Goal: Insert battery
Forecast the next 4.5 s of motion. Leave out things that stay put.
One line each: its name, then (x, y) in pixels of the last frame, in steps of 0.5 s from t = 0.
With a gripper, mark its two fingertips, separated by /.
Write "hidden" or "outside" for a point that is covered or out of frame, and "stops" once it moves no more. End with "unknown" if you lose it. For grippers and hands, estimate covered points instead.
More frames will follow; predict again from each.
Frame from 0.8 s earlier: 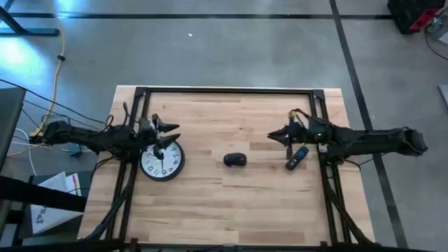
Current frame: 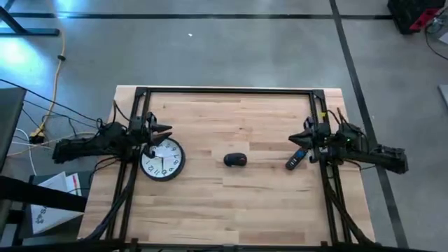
left gripper: (172, 127)/(172, 133) (174, 132)/(174, 136) (176, 136)/(176, 138) stops

